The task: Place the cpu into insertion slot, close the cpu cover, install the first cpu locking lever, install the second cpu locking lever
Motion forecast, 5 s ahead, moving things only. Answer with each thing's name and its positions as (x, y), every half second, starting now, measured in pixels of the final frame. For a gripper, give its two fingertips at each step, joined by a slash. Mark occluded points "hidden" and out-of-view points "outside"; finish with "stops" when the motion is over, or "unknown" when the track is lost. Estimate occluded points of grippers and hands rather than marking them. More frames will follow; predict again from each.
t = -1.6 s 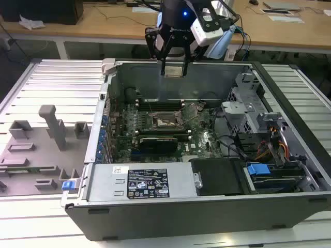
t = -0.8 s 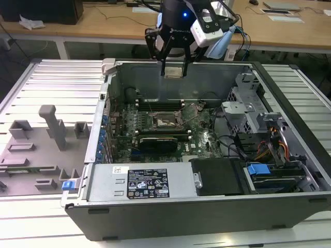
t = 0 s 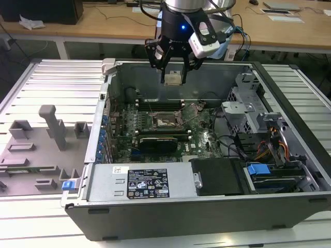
silver CPU chip: (173, 80) (173, 83) (172, 86) (172, 89) (172, 91) (172, 92) (173, 93) stops
gripper: (182, 83)/(164, 82) (181, 87)/(164, 87) (180, 91)/(163, 90) (181, 93)/(164, 91) (181, 94)/(165, 91) (182, 96)/(166, 91) (182, 97)/(167, 91) (182, 98)/(168, 91) (182, 99)/(169, 91) (182, 100)/(170, 91) (181, 102)/(172, 92)

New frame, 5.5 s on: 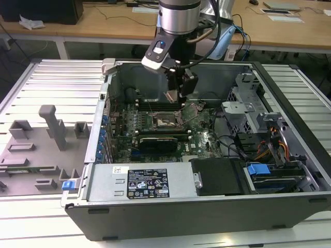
silver CPU chip: (174, 96) (174, 96) (174, 97) (174, 99) (174, 100) (173, 102) (172, 105) (170, 109) (169, 111) (168, 113) (168, 115)
gripper: (181, 102)/(173, 92) (180, 103)/(174, 93) (179, 105)/(175, 94) (178, 106)/(175, 95) (178, 107)/(175, 96) (177, 109)/(175, 98) (175, 111)/(173, 100) (173, 115)/(171, 104) (171, 119)/(170, 109) stops

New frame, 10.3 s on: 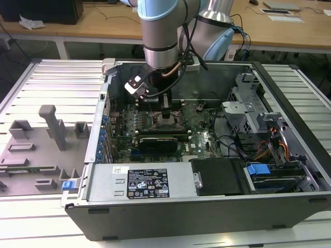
gripper: (167, 117)/(167, 117) (164, 117)/(164, 117) (167, 117)/(167, 117) (167, 113)/(167, 113) (168, 107)/(168, 107) (168, 106)/(168, 106) (168, 106)/(168, 106) (168, 106)/(168, 106) (168, 106)/(168, 106) (169, 104)/(169, 104) (173, 104)/(173, 104)

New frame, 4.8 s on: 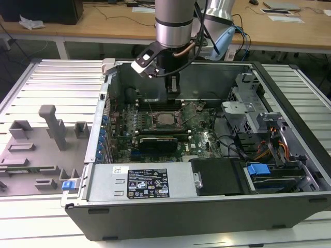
metal CPU socket cover: (188, 113) (188, 113) (188, 113) (188, 113) (188, 113) (188, 113) (187, 113) (187, 112) (184, 111) (182, 111) (179, 111)
gripper: (171, 104)/(171, 104) (178, 104)/(178, 104) (190, 105)/(190, 104) (199, 105)/(199, 105) (202, 106)/(202, 106) (202, 108)/(202, 108) (202, 110)/(201, 110) (198, 109)/(198, 109) (195, 109)/(195, 109) (192, 108)/(192, 108) (187, 107)/(187, 107)

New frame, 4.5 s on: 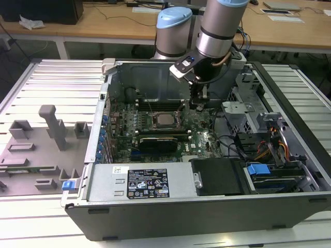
metal CPU socket cover: (182, 111) (179, 111) (174, 112) (167, 118) stops
gripper: (192, 108)/(192, 108) (187, 107)/(187, 107) (184, 106)/(184, 106) (182, 106)/(182, 106) (180, 108)/(180, 107) (178, 109)/(178, 109) (171, 110)/(171, 110) (169, 110)/(169, 110) stops

